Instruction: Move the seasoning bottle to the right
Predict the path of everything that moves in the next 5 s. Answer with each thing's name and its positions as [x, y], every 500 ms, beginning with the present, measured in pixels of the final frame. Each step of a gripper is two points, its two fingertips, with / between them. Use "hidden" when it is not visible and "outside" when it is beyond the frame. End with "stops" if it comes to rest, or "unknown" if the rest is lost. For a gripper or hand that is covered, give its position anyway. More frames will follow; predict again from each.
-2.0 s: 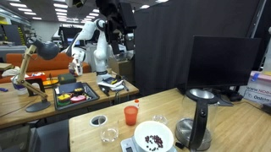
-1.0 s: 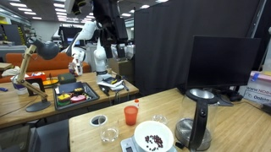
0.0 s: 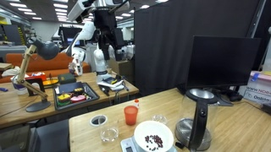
white seasoning bottle with orange cap: [137, 104] [137, 104] [137, 104] [137, 104] [137, 104] [137, 104] [137, 104] [137, 104] [137, 104] [137, 104] [140, 98]
black two-finger gripper: [107, 60]/[119, 61] [110, 63]/[121, 64] [111, 64]/[122, 65] [112, 65]/[123, 66] [114, 77]/[125, 78] [119, 87]/[131, 89] [126, 94]/[137, 95] [128, 97]/[139, 99] [130, 99]/[139, 102] [134, 101]/[139, 103] [139, 94]/[142, 96]

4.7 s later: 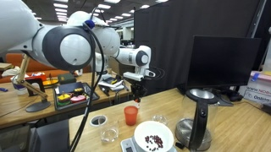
white seasoning bottle with orange cap: [137, 104] [143, 92] [148, 81] [145, 81] [144, 83] [143, 85] [141, 88] [133, 94] [132, 97] [139, 109] [143, 125]
black two-finger gripper: [135, 101]/[139, 103] [142, 89]/[145, 90] [147, 78]/[149, 79] [145, 77]/[145, 78] [144, 78]/[143, 80] [143, 80]/[143, 81] [141, 82]/[140, 84] [135, 88]/[132, 90] [134, 91]/[131, 93] [142, 102]/[137, 105] [147, 119]/[140, 121]

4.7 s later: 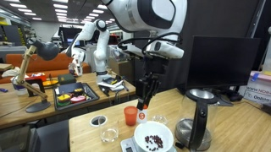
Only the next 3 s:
white seasoning bottle with orange cap: [142, 114] [143, 130] [144, 145] [147, 150] hidden hidden hidden
black two-finger gripper: [146, 107]/[140, 110] [148, 125]/[140, 127] [150, 143]/[140, 145] [152, 150]/[141, 150] outside outside outside

